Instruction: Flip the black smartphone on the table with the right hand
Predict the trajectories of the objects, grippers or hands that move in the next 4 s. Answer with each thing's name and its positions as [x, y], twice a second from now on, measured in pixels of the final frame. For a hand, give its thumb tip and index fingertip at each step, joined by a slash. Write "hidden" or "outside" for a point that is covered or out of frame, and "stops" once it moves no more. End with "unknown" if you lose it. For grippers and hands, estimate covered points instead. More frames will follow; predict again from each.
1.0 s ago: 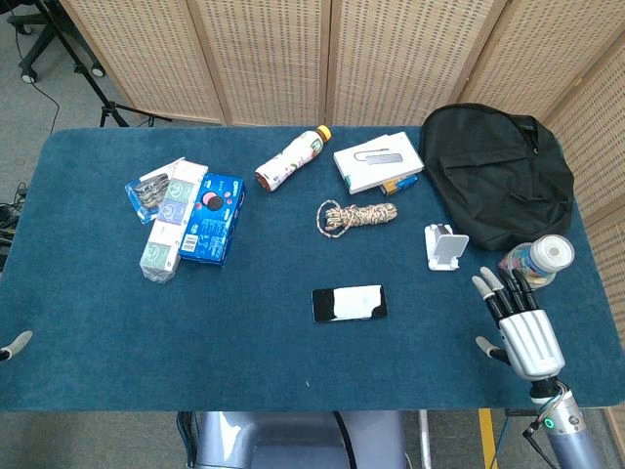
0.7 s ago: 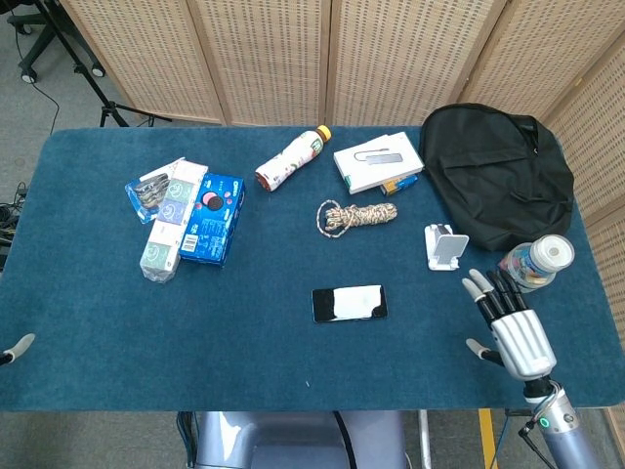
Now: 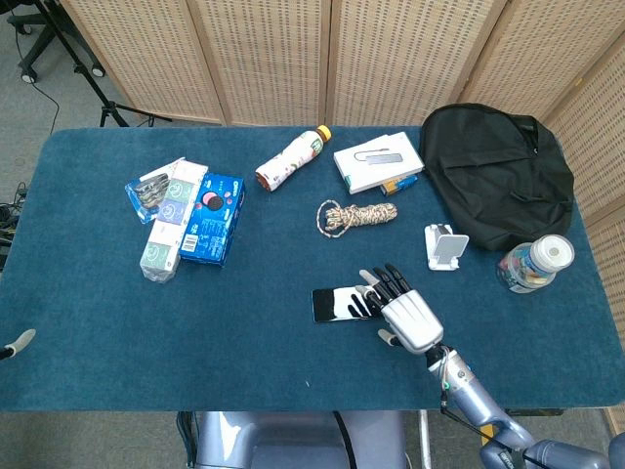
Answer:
black smartphone with light blue back: [350, 304] [350, 304] [350, 304] [350, 304] [344, 299] [333, 285] [330, 269] stops
right robot hand: [380, 332]/[356, 287] [367, 323]/[346, 290] [366, 324]/[346, 292] [363, 320]/[345, 291] [357, 316]/[344, 291] [347, 290]/[337, 272] [341, 271]/[326, 244] [391, 298]/[379, 257] [446, 324]/[435, 267]

